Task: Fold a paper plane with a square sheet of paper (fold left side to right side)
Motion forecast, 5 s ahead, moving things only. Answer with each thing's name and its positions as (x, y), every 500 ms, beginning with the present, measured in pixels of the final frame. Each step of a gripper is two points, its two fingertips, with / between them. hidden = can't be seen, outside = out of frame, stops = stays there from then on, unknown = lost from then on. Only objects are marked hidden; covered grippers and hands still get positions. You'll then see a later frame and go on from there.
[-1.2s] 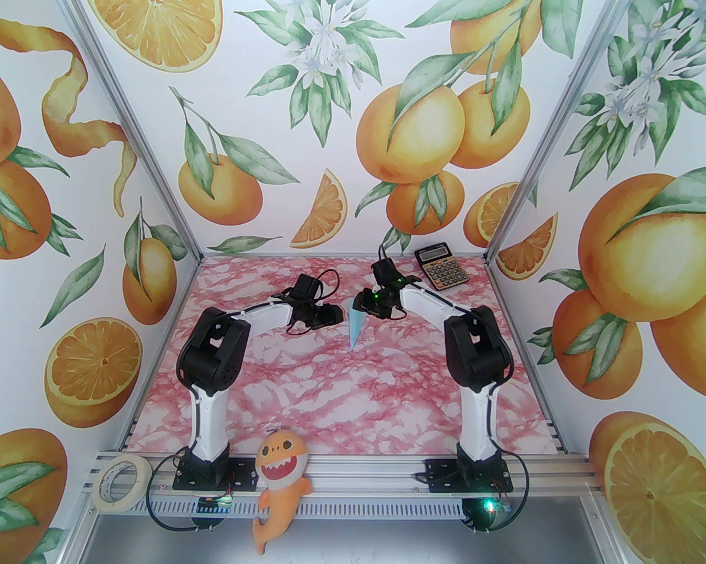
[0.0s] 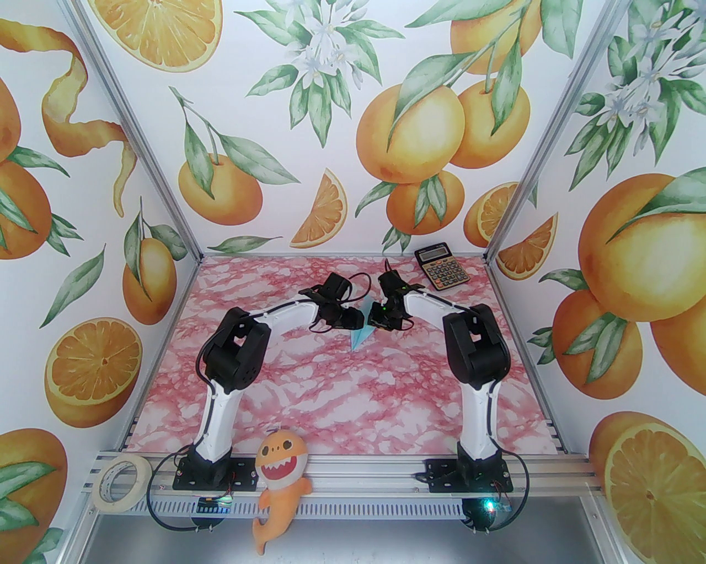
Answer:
light blue folded paper: (362, 322) (363, 323) (363, 323) (363, 323) (363, 323) (363, 322) (356, 319) (350, 317) stops
left gripper: (351, 317)/(354, 315) (356, 323)/(360, 321) (355, 321)/(358, 319) (356, 322)/(359, 319) (359, 322)/(362, 320) (359, 320)/(362, 318) (355, 318)/(359, 316) (352, 316)/(356, 314) (350, 313)/(355, 312) (339, 296)/(345, 296) (276, 248)/(287, 246)
right gripper: (374, 314)/(376, 317) (378, 314)/(381, 317) (378, 314)/(381, 317) (378, 314)/(381, 317) (383, 314)/(386, 317) (394, 313)/(397, 316) (404, 312)/(408, 315) (415, 311)/(419, 314) (419, 306)/(424, 310) (425, 295)/(431, 297) (445, 272)/(455, 272)

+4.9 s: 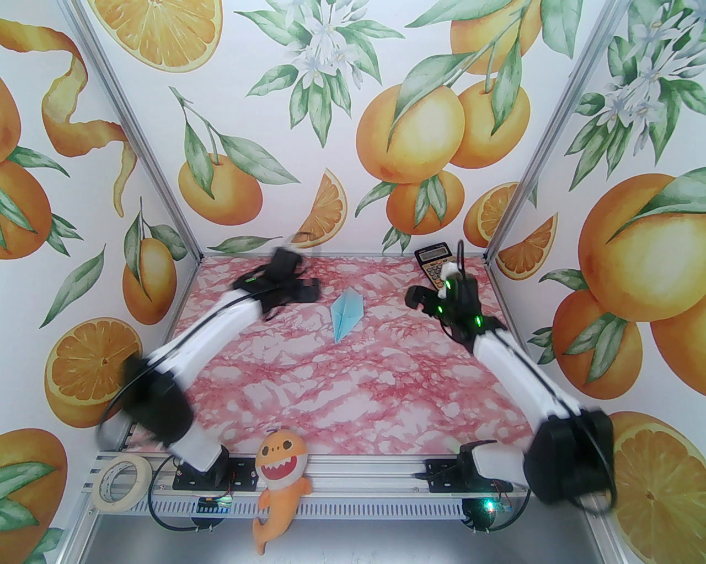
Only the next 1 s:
left gripper: (295, 236)/(304, 235) (203, 295)/(214, 293) (229, 299)/(239, 299)
right gripper: (445, 265)/(455, 264) (448, 300)/(459, 301) (446, 308)/(457, 310)

